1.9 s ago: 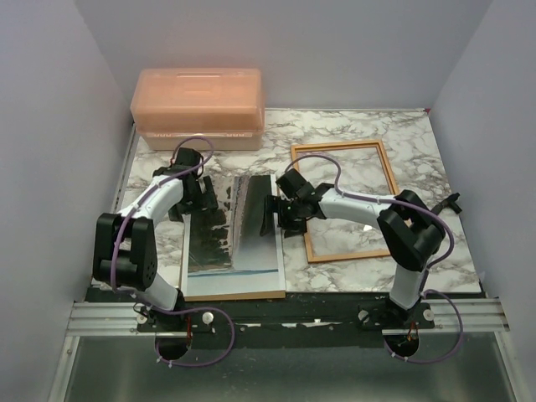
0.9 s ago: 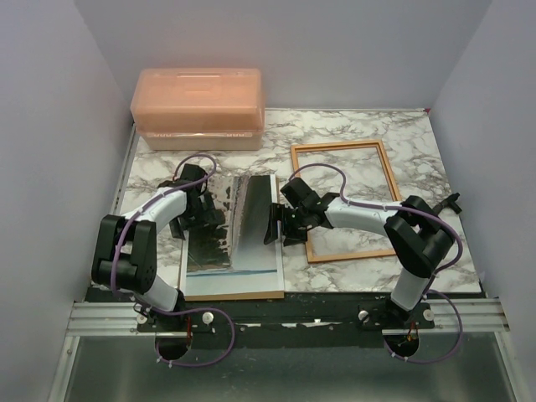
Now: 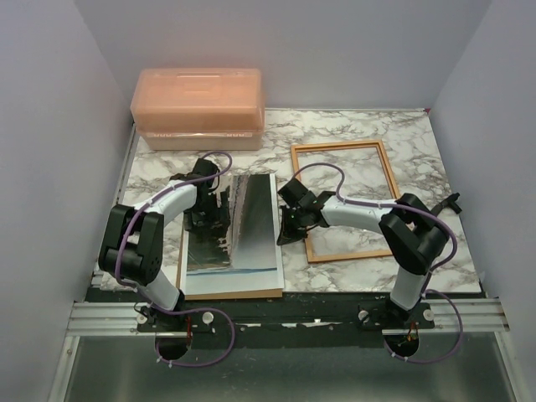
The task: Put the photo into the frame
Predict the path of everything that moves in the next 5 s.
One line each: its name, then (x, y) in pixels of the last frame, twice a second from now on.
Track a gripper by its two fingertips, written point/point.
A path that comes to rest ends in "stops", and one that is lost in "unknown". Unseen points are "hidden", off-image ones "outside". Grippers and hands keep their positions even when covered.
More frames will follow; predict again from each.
landscape photo print: (234, 230) (252, 228) (271, 226) (278, 225) (276, 226) (292, 221) (321, 213) (350, 204) (341, 213) (323, 222) (320, 222)
robot's left gripper: (201, 233)/(226, 229) (207, 229)/(232, 225) (213, 217)/(237, 213) (215, 219)/(239, 214) (216, 222)/(240, 217) (219, 216)/(242, 211) (221, 210)/(244, 205) (223, 209)/(246, 204) (234, 204)/(254, 198) (242, 219)/(260, 210) (262, 230)/(277, 222)
robot's right gripper: (280, 243)/(280, 243) (286, 237)/(286, 237) (314, 223)/(314, 223) (321, 223)/(339, 228) (318, 230)/(319, 230) (330, 194)/(330, 194) (390, 147)/(390, 147) (369, 165)/(369, 165) (307, 194)/(307, 194) (277, 209)/(295, 210) (310, 211)/(330, 218)

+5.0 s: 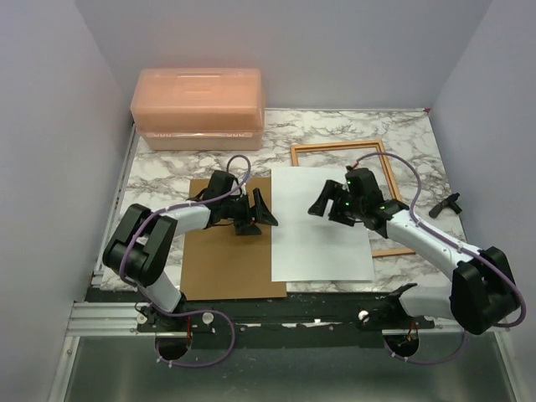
landscape photo print: (320, 222) (320, 222) (320, 222) (318, 217) (322, 207) (377, 159) (389, 181) (384, 191) (365, 189) (335, 183) (329, 189)
brown backing board: (234, 235) (235, 235) (236, 234) (237, 234) (237, 234) (236, 234) (236, 234) (236, 234) (225, 234) (220, 234) (219, 234)
wooden picture frame: (348, 199) (348, 199) (348, 199) (348, 199) (348, 199) (348, 199) (346, 199) (340, 202) (328, 204) (323, 205) (322, 205)
robot's left gripper: (262, 230)/(277, 222) (267, 230)/(282, 221) (268, 229)/(283, 221) (269, 229)/(284, 222) (269, 229)/(284, 223) (275, 220)/(295, 216) (291, 226)/(308, 228) (289, 226)/(292, 226) (272, 227)/(276, 227) (242, 217)/(262, 213) (228, 218)/(249, 213)
robot's right gripper: (309, 211)/(329, 217) (344, 215)/(367, 229) (350, 216)/(370, 233) (338, 211)/(352, 223) (341, 210)/(344, 213) (393, 152)/(393, 152) (407, 161)/(407, 161) (396, 165)/(396, 165) (372, 163)/(372, 163) (358, 159)/(358, 159) (340, 229)/(341, 229)

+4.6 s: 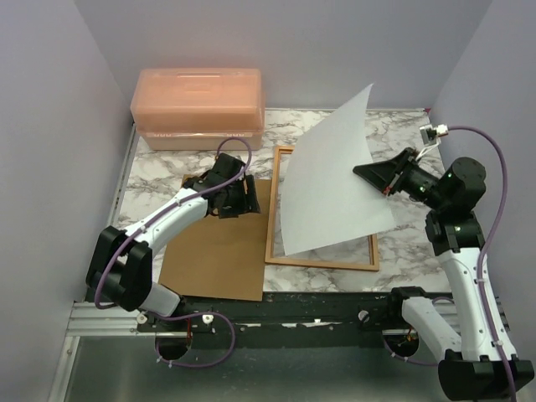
landscape photo print: (330, 183) (329, 190) (328, 198) (327, 205) (323, 204) (319, 204) (320, 204) (321, 205) (325, 205) (332, 203) (340, 201)
wooden picture frame: (322, 205) (322, 205) (322, 205) (322, 205) (322, 205) (322, 205) (322, 205) (322, 205) (326, 205) (332, 203) (340, 201)
robot's left gripper: (238, 215)/(259, 210) (228, 219)/(249, 214) (229, 220)/(249, 215) (231, 220)/(251, 215) (235, 220)/(255, 215) (237, 221)/(257, 216) (240, 221)/(260, 216) (256, 228)/(273, 225) (270, 231)/(280, 230) (284, 233)/(292, 232) (285, 227)/(304, 225)
robot's right gripper: (355, 167)/(356, 167) (342, 232)/(342, 232) (359, 210)/(359, 210) (362, 204)/(362, 204) (355, 201)/(355, 201) (351, 204)/(352, 205) (344, 206)/(357, 216) (349, 207)/(368, 220) (355, 200)/(375, 215) stops

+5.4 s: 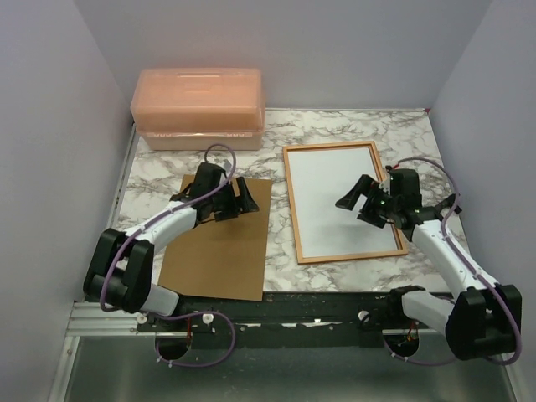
brown backing board: (219, 234) (219, 234) (219, 234) (223, 235) (227, 236) (233, 238) (238, 239) (239, 239) (239, 239) (241, 238) (248, 235)
robot's left gripper: (238, 214)/(258, 208) (180, 216)/(203, 205) (165, 230)/(186, 217) (167, 229)/(189, 216) (176, 228)/(200, 218) (182, 227)/(208, 222) (197, 230)/(221, 223) (183, 232)/(208, 225) (187, 230)/(212, 222) (192, 232)/(216, 225) (196, 230)/(220, 225)
robot's right gripper: (337, 203)/(357, 216) (279, 214)/(302, 220) (257, 223)/(280, 229) (250, 220)/(273, 227) (251, 221)/(274, 228) (261, 221)/(286, 226) (263, 222)/(289, 226) (265, 224)/(291, 227) (264, 225)/(290, 228) (263, 227)/(288, 230) (263, 214)/(288, 218)

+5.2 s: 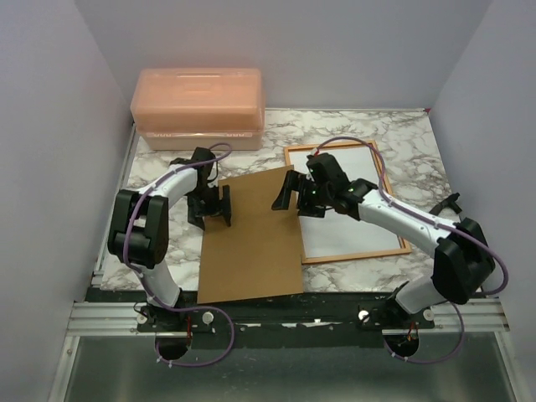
brown backing board: (251, 234) (271, 238) (272, 238) (273, 234) (278, 216) (290, 195) (301, 195) (304, 197) (307, 197) (300, 196) (285, 197)
robot's left gripper: (206, 228)/(230, 224) (220, 227)/(244, 224) (218, 234)/(241, 229) (223, 235)/(245, 228) (230, 229)/(252, 223) (229, 192)/(254, 189) (227, 181)/(252, 178) (227, 183)/(252, 180) (224, 181)/(250, 179) (229, 185)/(254, 179) (249, 183)/(267, 176)
robot's right gripper: (272, 207)/(296, 213) (311, 206)/(337, 214) (305, 225)/(327, 232) (298, 220)/(313, 227) (301, 199)/(302, 199) (318, 168)/(319, 169) (314, 173)/(315, 173) (317, 170)/(318, 170) (305, 172)/(320, 171) (276, 166)/(302, 166) (264, 171)/(287, 172)

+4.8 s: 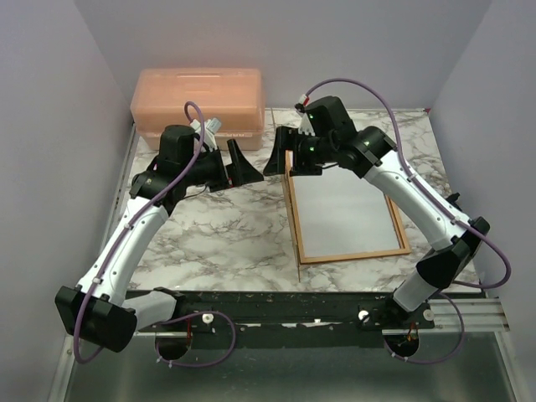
brown backing board: (290, 195) (277, 200) (265, 205) (255, 199) (255, 179) (272, 168) (280, 169) (284, 171) (291, 169) (345, 156) (391, 146)
robot's left gripper: (241, 182)/(262, 176) (249, 186)/(267, 179) (243, 195)/(250, 193) (241, 195)/(242, 194) (228, 177)/(228, 177) (237, 170)/(238, 169) (240, 172)/(240, 172) (237, 171)/(240, 172) (227, 177)/(241, 171) (237, 194)/(260, 187) (267, 213)/(289, 209)
robot's right gripper: (264, 173)/(289, 174) (273, 167)/(297, 169) (277, 174)/(302, 176) (282, 181)/(306, 185) (305, 184)/(324, 192) (321, 174)/(326, 179) (328, 173)/(325, 173) (329, 174)/(329, 174) (330, 164)/(330, 164) (362, 155)/(362, 155) (404, 152)/(405, 152)

